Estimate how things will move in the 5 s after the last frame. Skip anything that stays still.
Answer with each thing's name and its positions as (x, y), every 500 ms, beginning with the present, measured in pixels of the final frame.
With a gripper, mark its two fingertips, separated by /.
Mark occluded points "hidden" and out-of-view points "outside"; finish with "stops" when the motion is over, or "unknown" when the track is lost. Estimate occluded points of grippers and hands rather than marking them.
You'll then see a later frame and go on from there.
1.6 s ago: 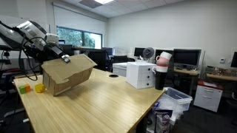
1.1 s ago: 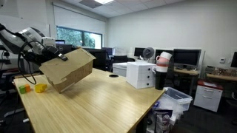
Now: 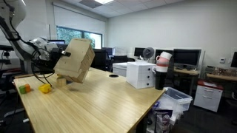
cardboard box: (75, 61) (77, 56) (78, 51) (79, 47) (79, 45) (81, 47) (82, 49) (83, 52) (82, 56) (81, 59) (79, 59)
orange toy block: hidden hidden hidden (79, 72) (90, 83) stops
robot gripper: (70, 55)/(69, 54) (71, 50)/(69, 49) (71, 44)/(70, 44) (71, 40)/(70, 40) (70, 38)/(69, 38) (73, 41)/(72, 41) (76, 44)/(75, 44) (78, 48)/(77, 48) (78, 53)/(77, 52) (78, 56)/(77, 55) (76, 55)/(76, 54)

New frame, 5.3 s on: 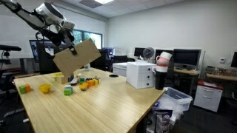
cardboard box: (77, 58) (74, 56) (73, 55) (74, 56) (72, 64) (70, 77) (69, 85) (80, 86) (91, 87) (97, 89) (98, 92)
robot gripper: (76, 54)/(75, 53) (74, 52)/(74, 51) (75, 50)/(74, 49) (79, 50)/(78, 49) (80, 57)/(80, 56) (80, 70)/(79, 69) (80, 80)/(79, 78) (89, 79)/(88, 77) (97, 78)/(97, 76) (95, 76)/(95, 74) (80, 73)/(82, 71)

